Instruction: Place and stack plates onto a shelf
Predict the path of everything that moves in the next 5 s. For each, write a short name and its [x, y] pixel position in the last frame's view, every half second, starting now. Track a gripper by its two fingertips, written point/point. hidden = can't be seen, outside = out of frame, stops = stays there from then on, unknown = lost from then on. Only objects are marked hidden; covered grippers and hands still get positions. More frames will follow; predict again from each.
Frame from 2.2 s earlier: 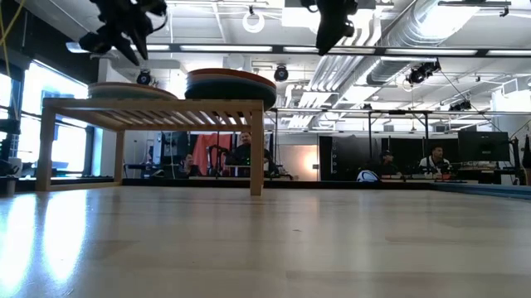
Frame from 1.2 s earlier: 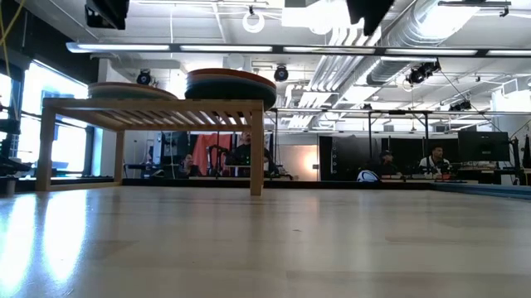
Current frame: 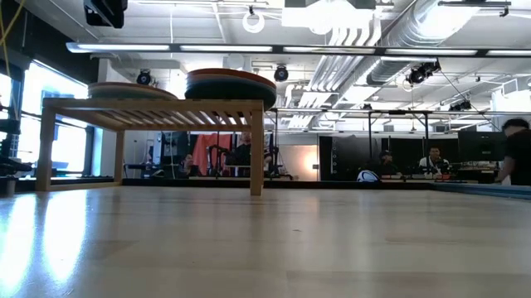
beige plate: hidden hidden hidden hidden [516, 85] [386, 53] [292, 41] [239, 22] [196, 2] [197, 7] [204, 9]
robot's left gripper: [119, 27]/[119, 18] [119, 27]/[119, 18] [119, 27]/[119, 18] [120, 27]/[119, 18] [119, 27]/[119, 18] [118, 27]/[120, 18] [116, 26]/[122, 18] [116, 25]/[125, 18] [123, 30]/[133, 24] [142, 34]/[152, 28] [142, 37]/[152, 31]

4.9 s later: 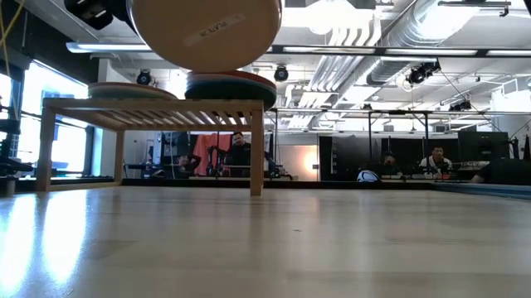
beige plate: [205, 10] [200, 5] [199, 2] [179, 13] [161, 26] [153, 36] [146, 51] [139, 67] [132, 83] [134, 85] [135, 87]
robot's left gripper: [141, 36]/[152, 30] [142, 37]/[151, 32] [143, 36]/[144, 36] [141, 42]/[141, 42] [125, 44]/[125, 44] [118, 48]/[119, 48] [108, 59]/[108, 59] [85, 65]/[85, 65] [89, 77]/[89, 77] [91, 82]/[92, 82] [92, 88]/[95, 88]
robot's right gripper: outside outside outside outside outside [276, 22]/[276, 23] [285, 54]/[283, 53] [296, 72]/[293, 72] [303, 80]/[301, 80] stops

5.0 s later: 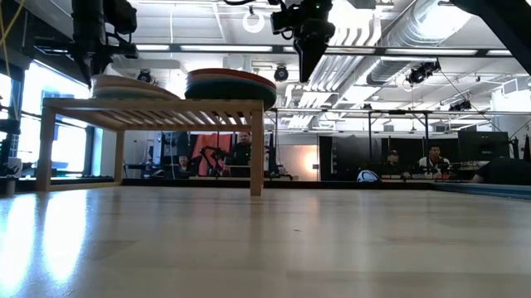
robot's left gripper: [92, 88]/[95, 88] [90, 86]/[98, 87] [91, 74]/[100, 74] [94, 82]/[103, 82] [95, 86]/[104, 86] [102, 69]/[110, 67] [113, 45]/[119, 42] [123, 37]/[127, 32] [123, 37]/[127, 33] [122, 32]/[125, 28] [138, 12]/[138, 4]
robot's right gripper: [304, 81]/[302, 82] [304, 81]/[302, 82] [304, 81]/[302, 82] [304, 81]/[302, 82] [304, 81]/[302, 82] [299, 78]/[298, 80] [279, 77]/[284, 79] [282, 98]/[288, 100] [268, 99]/[275, 101] [282, 90]/[289, 92] [280, 67]/[287, 69]

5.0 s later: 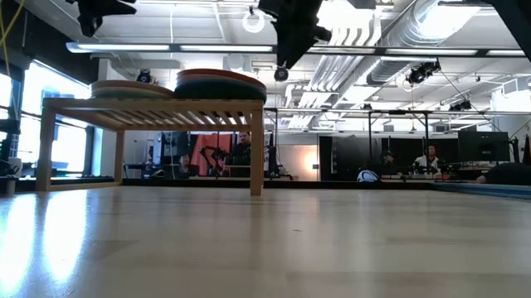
robot's left gripper: [138, 12]/[138, 4] [131, 2]/outside outside [129, 43]/[120, 32] [123, 82]/[116, 76] [119, 92]/[110, 86] [122, 94]/[114, 88] [122, 94]/[114, 88] [122, 94]/[114, 88] [122, 94]/[114, 88] [122, 88]/[114, 81]
robot's right gripper: [280, 67]/[287, 69] [250, 46]/[257, 52] [218, 6]/[225, 16] outside/[217, 0] outside/[218, 2] outside/[217, 1] outside outside [361, 13]/[362, 21] [381, 43]/[379, 52] [392, 77]/[389, 85]

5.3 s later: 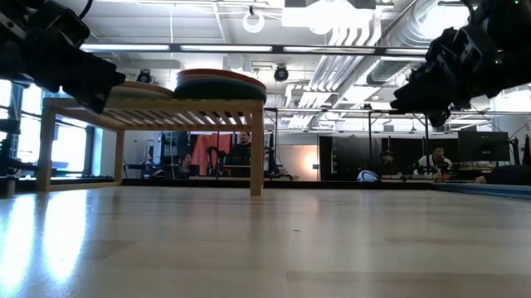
robot's left gripper: [122, 78]/[114, 71] [121, 62]/[113, 54] [120, 53]/[112, 45] [120, 52]/[112, 43] [131, 57]/[126, 50] [136, 58]/[132, 50] [138, 63]/[134, 56] stops
robot's right gripper: [394, 94]/[391, 102] [400, 116]/[397, 124] [407, 136]/[404, 143] [409, 131]/[406, 138] [413, 81]/[408, 91] [415, 71]/[409, 81] stops

